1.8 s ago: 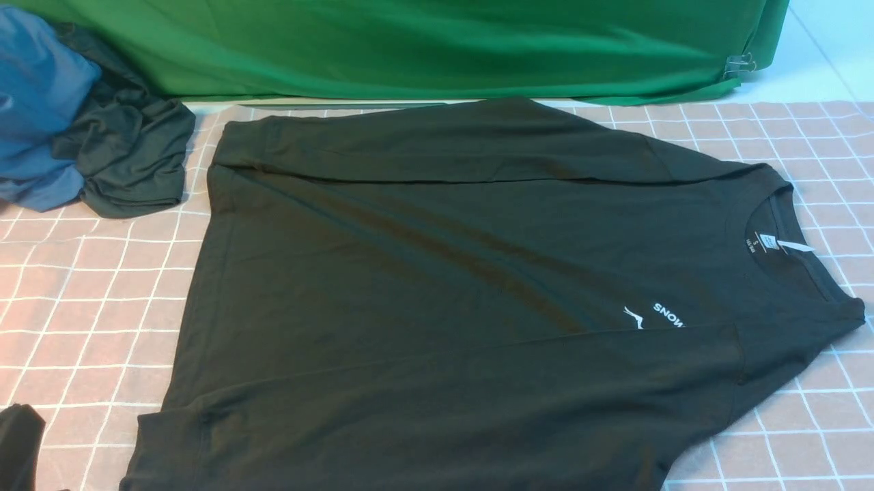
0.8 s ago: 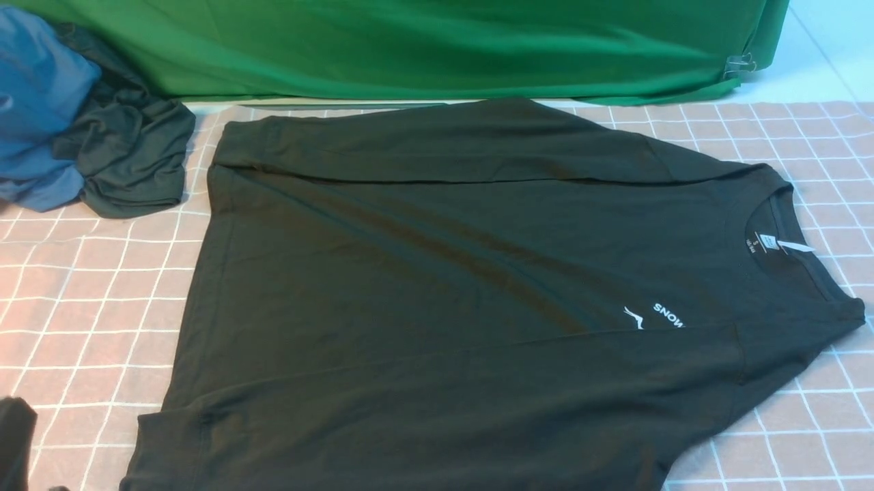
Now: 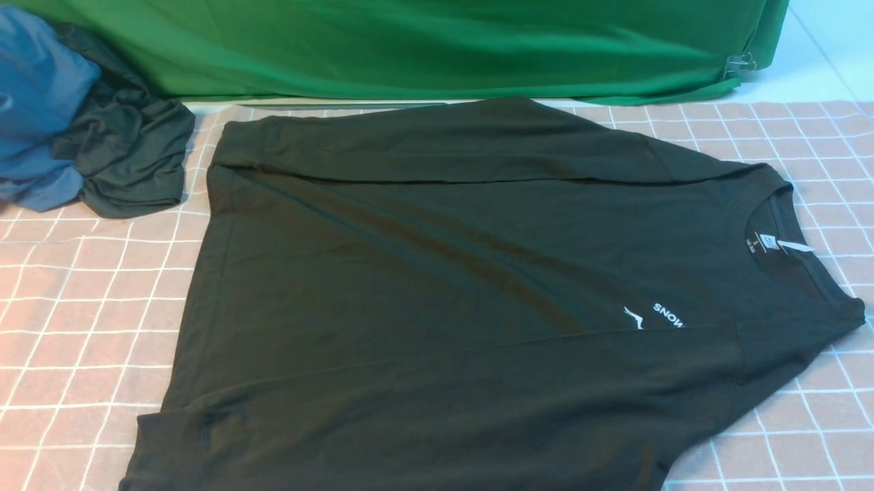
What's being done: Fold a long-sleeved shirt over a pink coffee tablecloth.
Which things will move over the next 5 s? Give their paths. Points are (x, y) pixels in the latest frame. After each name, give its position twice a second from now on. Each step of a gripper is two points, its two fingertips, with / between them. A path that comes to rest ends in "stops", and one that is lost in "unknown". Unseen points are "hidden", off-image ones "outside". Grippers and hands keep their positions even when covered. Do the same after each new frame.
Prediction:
dark long-sleeved shirt: (475, 303) (475, 303) (475, 303) (475, 303) (475, 303) (474, 302) (469, 299) (463, 296) (457, 293) stops
robot's left gripper: outside outside (56, 269)/(59, 268) (121, 429)/(129, 426) (114, 437)/(177, 416) (149, 427)/(155, 425) (121, 337)/(127, 336) (124, 265)/(130, 264) (141, 228)/(146, 227) (184, 213)/(189, 213) (156, 211)/(161, 211)
robot's right gripper: outside outside outside (760, 253)/(764, 251) (761, 229)/(765, 227) stops

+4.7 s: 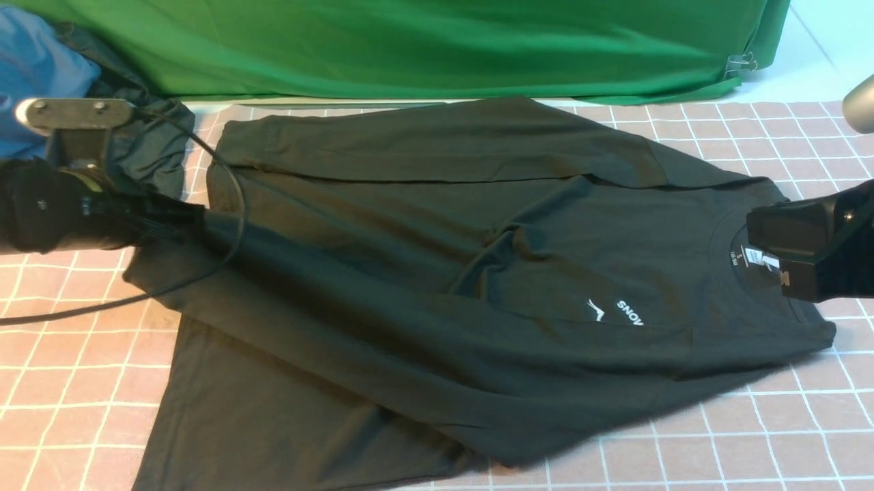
robot's left gripper: (157, 215)/(162, 215) (154, 214)/(169, 215) (136, 106)/(164, 94) (228, 129)/(252, 115) (222, 162)/(254, 145) (221, 159)/(253, 141) (226, 164)/(254, 148) (234, 137)/(235, 137) (224, 110)/(226, 109) (224, 155)/(262, 133) (227, 165)/(266, 141)
robot's right gripper: (757, 225)/(765, 222) (757, 225)/(766, 222) (755, 230)/(765, 227) (753, 246)/(763, 242) stops

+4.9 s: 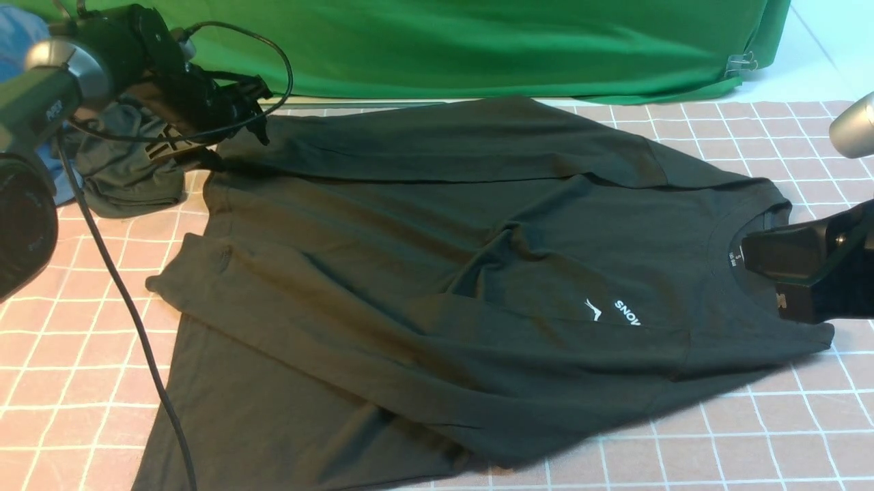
robot's left gripper: (225, 160)/(264, 137) (236, 162)/(266, 141) (247, 152)/(251, 149) (235, 130)/(239, 128) (233, 131)/(238, 128) (210, 218)/(215, 216) (222, 336)/(227, 334) (213, 343)/(248, 329) (185, 325)/(246, 302) (180, 269)/(182, 268) (166, 324)/(168, 323)
robot's right gripper: (751, 250)/(763, 246) (751, 251)/(764, 246) (751, 251)/(764, 245) (750, 251)/(765, 245) (749, 252)/(765, 245) (749, 252)/(766, 245) (748, 252)/(767, 245) (747, 252)/(767, 245) (747, 253)/(768, 244) (837, 277)/(841, 276) (700, 411)/(737, 386)

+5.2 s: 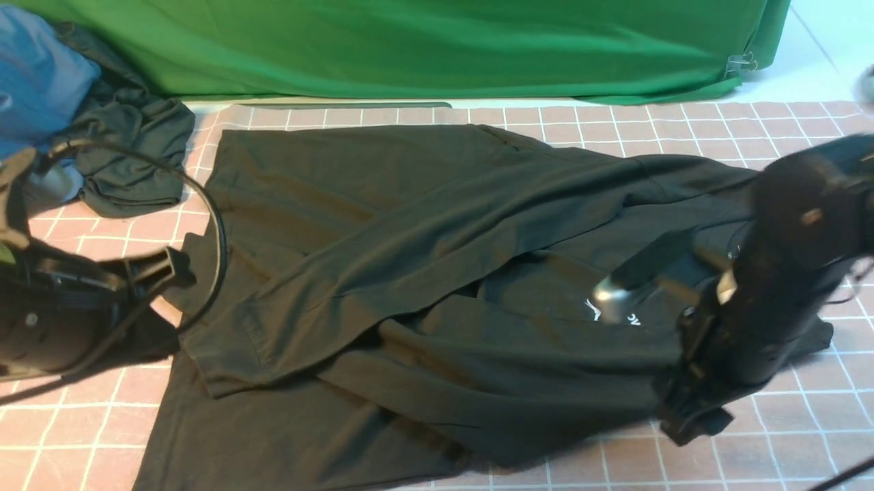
dark long-sleeved shirt: (453, 299) (453, 299) (456, 300) (462, 305) (464, 307) (464, 307) (464, 307) (464, 307) (464, 307) (461, 309) (445, 320)
robot's left gripper: (164, 341)/(166, 340) (166, 338)/(167, 337) (166, 333)/(168, 332) (167, 335)/(168, 335) (151, 420)/(153, 419) (197, 288)/(201, 286) (189, 386)/(193, 385) outside outside (122, 488)/(129, 487) (50, 468)/(58, 466)
robot's right gripper: (672, 432)/(709, 396) (647, 419)/(677, 380) (675, 415)/(677, 411) (707, 425)/(710, 420) (729, 441)/(769, 398) (724, 362)/(728, 359) (792, 349)/(796, 348) (783, 341)/(786, 340) (780, 339)/(785, 337) (783, 346)/(789, 343) (793, 426)/(832, 413)

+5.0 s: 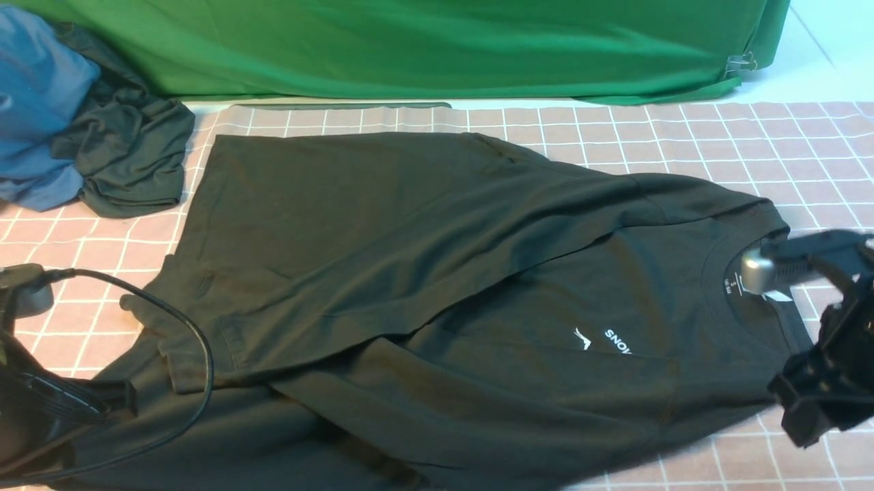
robot's left gripper: (49, 468)/(57, 466) (53, 464)/(61, 463) (56, 464)/(63, 462) (62, 461)/(70, 459) (66, 459)/(73, 457) (65, 460)/(73, 458) (69, 460)/(76, 458) (70, 458)/(77, 456) (78, 452)/(85, 450) (74, 373)/(81, 371) (54, 356)/(62, 354)
robot's right gripper: (792, 434)/(833, 420) (737, 440)/(801, 429) (731, 392)/(793, 382) (736, 422)/(798, 410) (724, 397)/(775, 387) (762, 362)/(766, 361) (699, 442)/(738, 406) (647, 458)/(673, 414) (676, 442)/(679, 436) (701, 422)/(704, 416) (677, 424)/(680, 418)

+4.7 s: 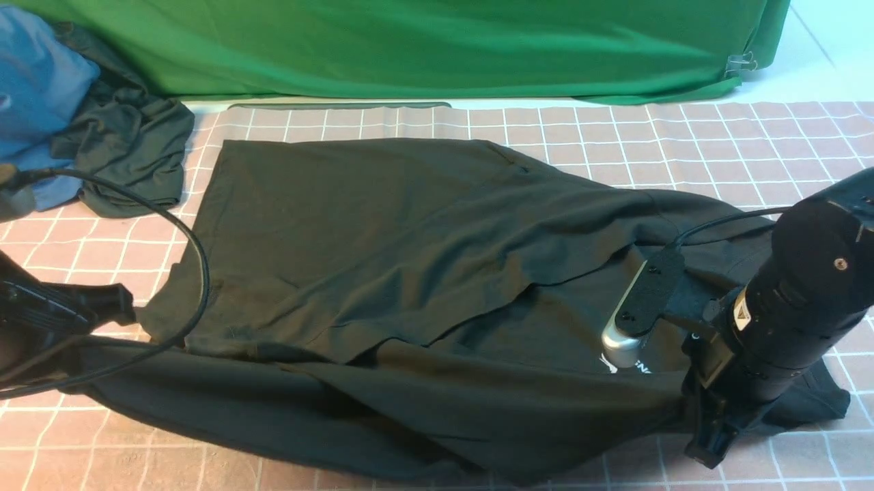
dark long-sleeved shirt: (457, 314) (457, 311) (457, 311) (457, 312) (457, 312) (457, 312) (461, 311) (475, 279) (482, 253) (478, 232) (474, 218)
robot's left gripper: (58, 370)/(66, 369) (55, 355)/(62, 354) (54, 355)/(61, 354) (63, 357)/(70, 355) (65, 357)/(72, 356) (68, 358)/(75, 356) (84, 365)/(91, 363) (115, 277)/(121, 274) (179, 171)/(184, 168) (214, 131)/(218, 129) (218, 114)/(222, 111)
robot's right gripper: (694, 421)/(697, 414) (659, 410)/(663, 403) (641, 381)/(669, 353) outside/(659, 449) (616, 482)/(660, 438) (657, 447)/(697, 396) (687, 421)/(691, 416) (726, 342)/(731, 337) (693, 265)/(697, 260) (661, 197)/(665, 194) (635, 167)/(642, 160)

